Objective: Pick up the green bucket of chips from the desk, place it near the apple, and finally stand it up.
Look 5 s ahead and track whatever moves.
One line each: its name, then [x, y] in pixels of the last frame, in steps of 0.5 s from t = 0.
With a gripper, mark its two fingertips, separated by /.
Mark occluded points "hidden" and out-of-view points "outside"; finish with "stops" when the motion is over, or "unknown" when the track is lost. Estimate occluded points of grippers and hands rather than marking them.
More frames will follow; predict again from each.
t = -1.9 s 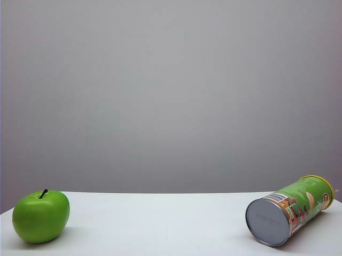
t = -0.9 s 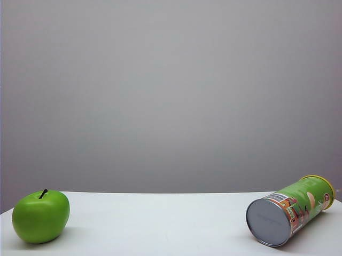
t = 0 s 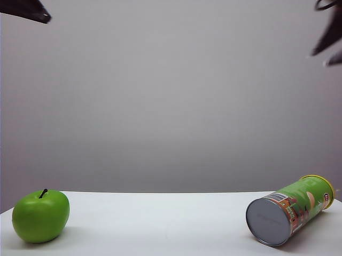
green chip can with yellow lid: [291, 210] [291, 210] [291, 210] [286, 208] [283, 207] [257, 184] [198, 133] [149, 135] [123, 152] [118, 170] [110, 171]
robot's left gripper: [50, 26]/[53, 23] [71, 43]/[94, 39] [69, 48]/[91, 43] [83, 47]/[98, 35] [90, 52]/[105, 41] [96, 44]/[113, 34] [93, 29]/[114, 11] [35, 6]/outside [2, 36]/[21, 11] outside/[15, 5] outside/[16, 2]
robot's right gripper: [313, 51]/[325, 58] [273, 89]/[307, 110] [295, 152]/[337, 174] [288, 179]/[327, 200] [284, 195]/[317, 215] [263, 167]/[280, 182] [183, 104]/[196, 116] [123, 88]/[139, 93] [97, 104]/[116, 109] [94, 128]/[114, 132] [85, 131]/[107, 134]

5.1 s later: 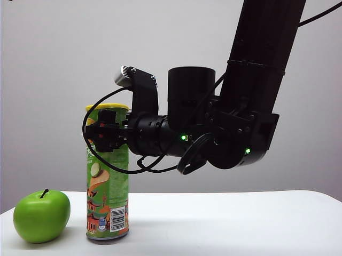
robot's left gripper: outside/[16, 2] outside/[17, 1] outside/[17, 1] outside outside outside/[9, 0] outside/[1, 20] outside outside outside outside
robot's right gripper: [87, 132]/[109, 134] [79, 148]/[115, 151] [79, 142]/[115, 150] [86, 160]/[124, 171] [116, 162]/[155, 179] [155, 56]/[194, 84] outside/[309, 1] [337, 30]/[338, 30] outside outside outside

